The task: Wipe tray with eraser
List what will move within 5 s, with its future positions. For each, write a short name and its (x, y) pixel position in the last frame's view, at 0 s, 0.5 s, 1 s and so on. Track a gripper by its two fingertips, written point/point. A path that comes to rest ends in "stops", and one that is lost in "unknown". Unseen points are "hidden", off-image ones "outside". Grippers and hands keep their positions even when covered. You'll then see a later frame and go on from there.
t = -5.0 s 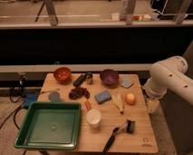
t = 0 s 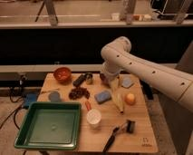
robot's right gripper: (113, 93)/(101, 76) (106, 91)/(94, 75) (101, 89)/(88, 74) (96, 88)/(83, 75) (92, 91)/(83, 83) (85, 90)/(83, 89) (83, 95)/(80, 92) (90, 91)/(79, 81) (92, 93)/(79, 79) stops

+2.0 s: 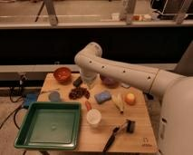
robot's right gripper: (92, 91)/(83, 83) (85, 90)/(83, 89) (83, 95)/(80, 92) (90, 91)/(79, 81) (92, 93)/(79, 79) (92, 93)/(78, 79) (91, 92)/(77, 79) (91, 91)/(77, 77) (91, 89)/(77, 76) stops

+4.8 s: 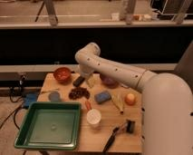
robot's right gripper: (90, 89)/(76, 76) (90, 88)/(76, 75) (86, 86)/(73, 74) (85, 85)/(71, 74) (86, 85)/(72, 75) (87, 86)/(74, 77) (86, 87)/(73, 78) (86, 87)/(73, 79) (86, 88)/(72, 81) (84, 87)/(74, 82) (80, 84)/(78, 83)

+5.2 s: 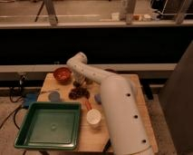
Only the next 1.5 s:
robot's right gripper: (80, 85)/(78, 84) (84, 86)/(74, 81) (86, 86)/(72, 78) (86, 86)/(73, 78)

